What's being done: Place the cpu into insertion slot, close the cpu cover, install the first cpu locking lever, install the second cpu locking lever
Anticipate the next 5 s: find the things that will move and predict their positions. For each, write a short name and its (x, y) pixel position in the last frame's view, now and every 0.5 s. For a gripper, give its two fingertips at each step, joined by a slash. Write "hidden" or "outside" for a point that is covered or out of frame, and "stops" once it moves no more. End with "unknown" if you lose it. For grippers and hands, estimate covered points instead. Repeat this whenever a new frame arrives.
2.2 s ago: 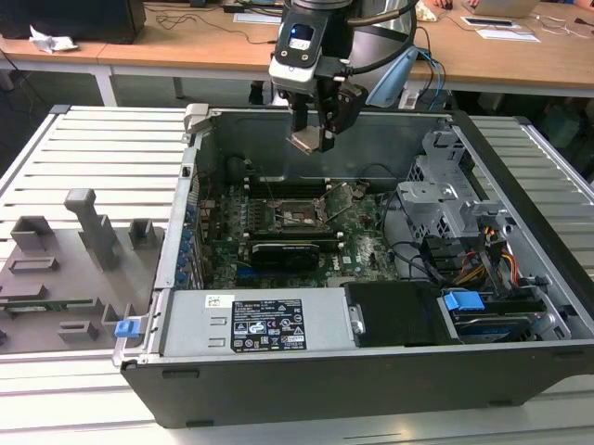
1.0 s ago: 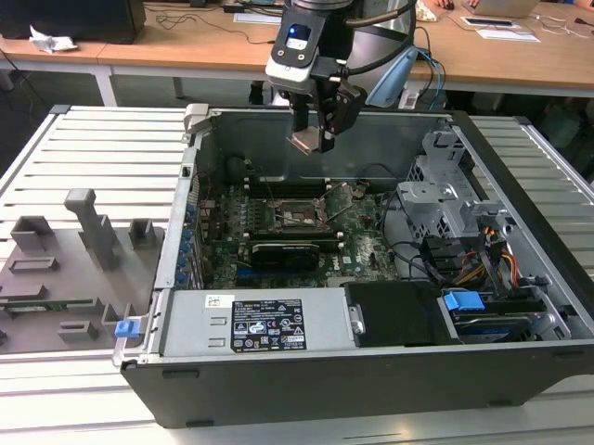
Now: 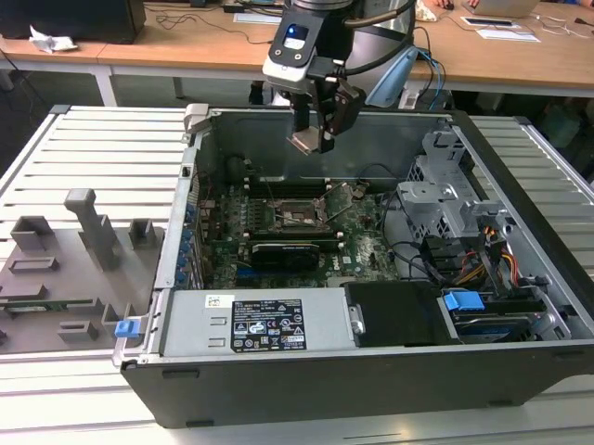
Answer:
silver CPU chip: (308, 140) (309, 140) (309, 140) (309, 140) (310, 140) (310, 141) (310, 144) (311, 146) (311, 149) stops
gripper: (323, 152)/(303, 136) (323, 153)/(303, 136) (323, 153)/(304, 136) (323, 153)/(304, 136) (323, 154)/(305, 137) (322, 156)/(306, 137) (322, 158)/(307, 139) (321, 161)/(308, 142) (320, 163)/(309, 144) stops

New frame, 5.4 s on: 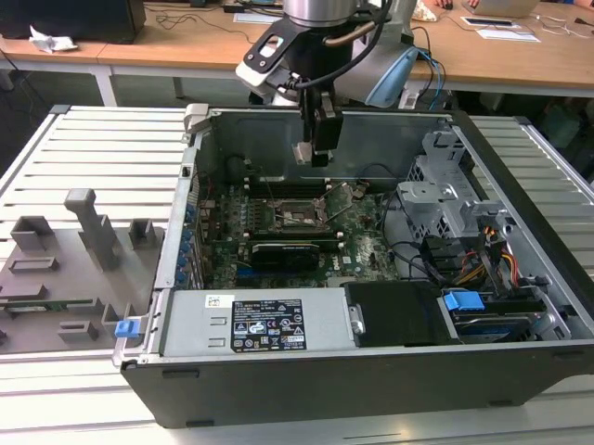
silver CPU chip: (312, 153) (312, 154) (312, 154) (312, 155) (312, 155) (313, 156) (313, 158) (312, 161) (311, 166) (310, 169) (309, 172)
gripper: (318, 167)/(311, 147) (318, 168)/(311, 148) (318, 169)/(311, 149) (318, 169)/(311, 149) (317, 169)/(312, 149) (317, 170)/(312, 150) (316, 172)/(313, 151) (315, 176)/(312, 156) (315, 180)/(310, 160) (314, 182)/(309, 162) (313, 185)/(308, 165)

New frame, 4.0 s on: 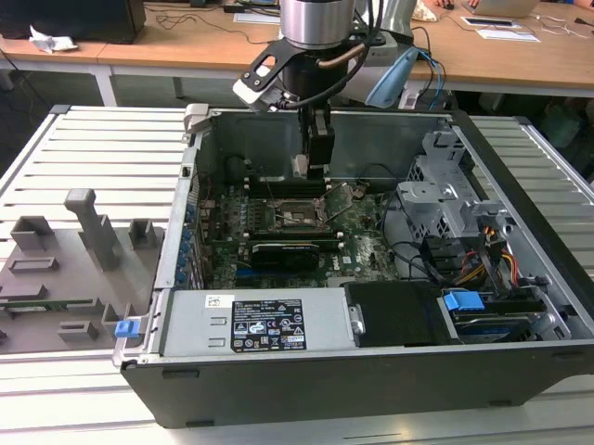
silver CPU chip: (311, 166) (310, 169) (309, 172) (309, 174) (308, 177) (308, 178) (308, 180) (308, 182) (307, 184) (307, 187) (306, 190)
gripper: (315, 180)/(310, 160) (314, 182)/(309, 162) (313, 185)/(308, 165) (313, 188)/(308, 168) (313, 191)/(308, 171) (312, 192)/(308, 172) (312, 194)/(308, 174) (312, 195)/(307, 175) (312, 197)/(307, 177) (311, 202)/(307, 182) (309, 206)/(307, 185)

